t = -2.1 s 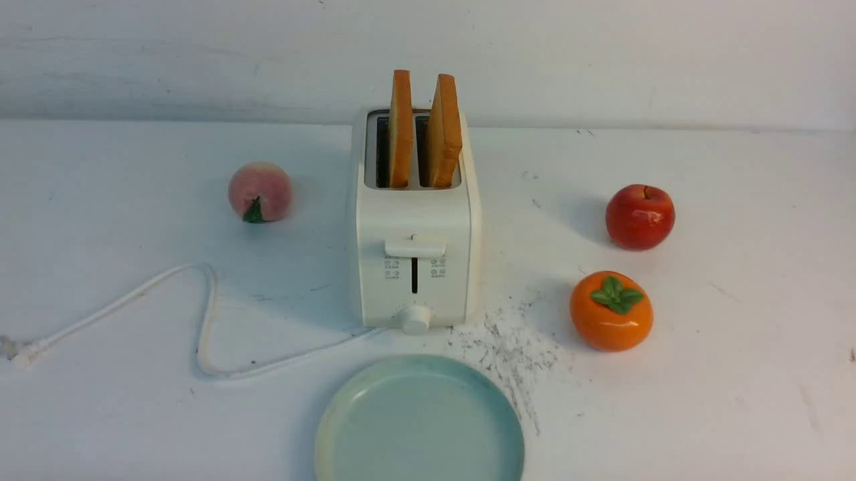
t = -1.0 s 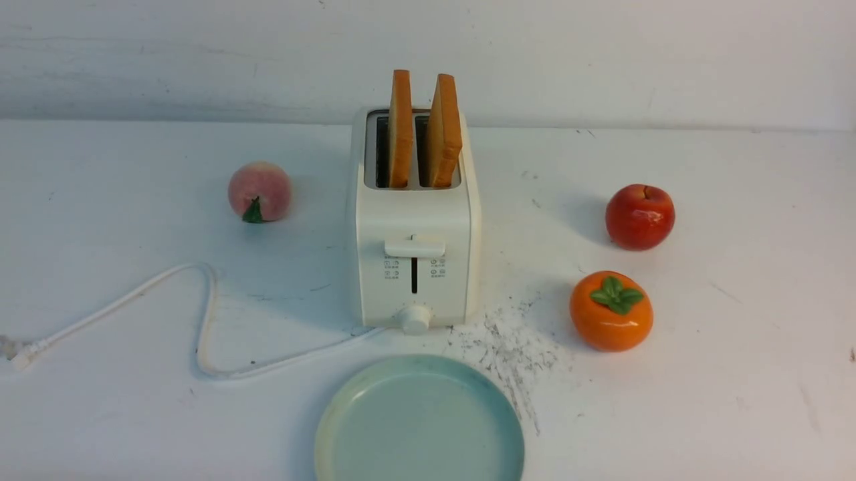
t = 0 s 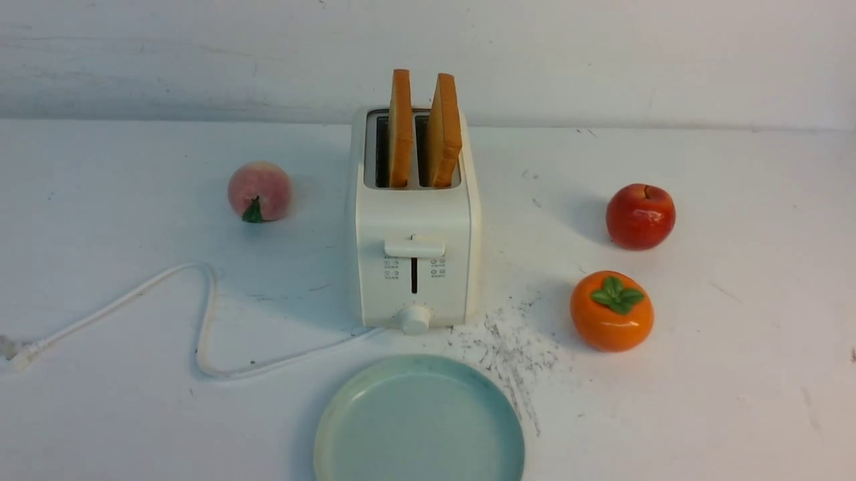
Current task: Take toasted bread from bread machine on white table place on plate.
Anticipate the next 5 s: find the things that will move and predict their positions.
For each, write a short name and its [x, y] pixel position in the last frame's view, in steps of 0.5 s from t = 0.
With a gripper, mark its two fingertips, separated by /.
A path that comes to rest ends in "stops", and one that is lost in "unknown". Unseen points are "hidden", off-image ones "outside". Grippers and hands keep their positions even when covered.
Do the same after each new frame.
toasted bread slice: [400, 134] [400, 134] [400, 134] [400, 134] [372, 114] [345, 94] [337, 130] [413, 395] [428, 450] stops
robot's left gripper: outside outside [251, 155]/[251, 155] [390, 71]/[392, 71] [377, 126]/[424, 121] [376, 121]/[387, 120] [292, 98]/[306, 99] [382, 408]/[390, 414] [399, 424]/[405, 430] [373, 399]/[395, 420] [294, 278]/[308, 285]
robot's right gripper: outside outside outside outside outside outside outside [853, 396]/outside [852, 396]/outside [851, 395]/outside outside

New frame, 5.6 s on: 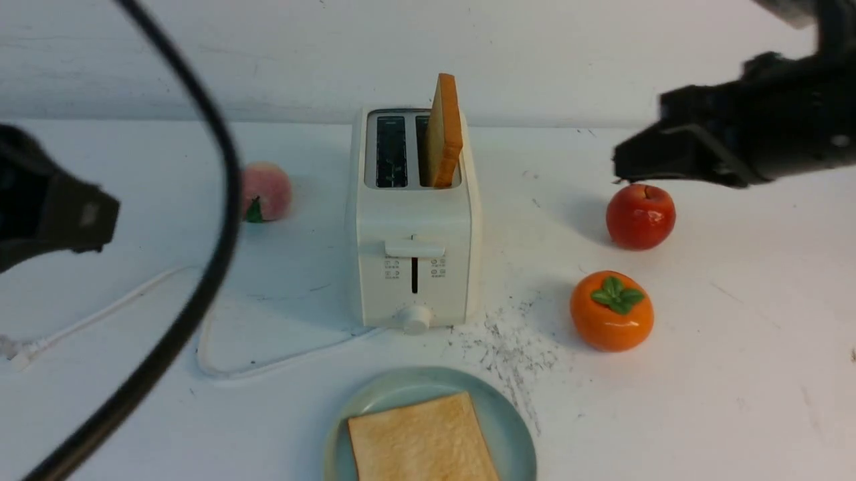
toasted bread slice: [424, 457] [424, 457] [424, 457] [424, 457] [424, 457] [424, 457] [412, 458] [405, 458] stops
toasted bread slice: [444, 135] [444, 135] [465, 100] [526, 114] [501, 269] [432, 432] stops
robot's left gripper: [112, 216]/[112, 216] outside outside outside outside outside outside outside outside [107, 316]/[107, 316] [113, 289]/[113, 289]
robot's right gripper: [622, 164]/[631, 166] [451, 134]/[501, 135] [450, 134]/[458, 134] outside [532, 337]/[535, 331] [464, 406]/[467, 400] [458, 387]/[469, 375] [490, 362]/[510, 329] [723, 123]/[726, 121] outside outside

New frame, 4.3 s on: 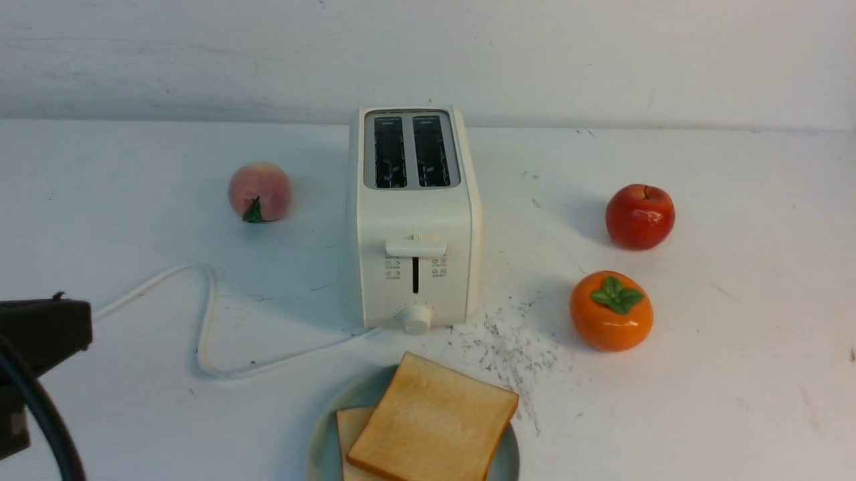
robot's left gripper: [70, 323]/[70, 323] [113, 289]/[113, 289] [113, 288]/[113, 288] [112, 292]/[112, 292] outside outside stops

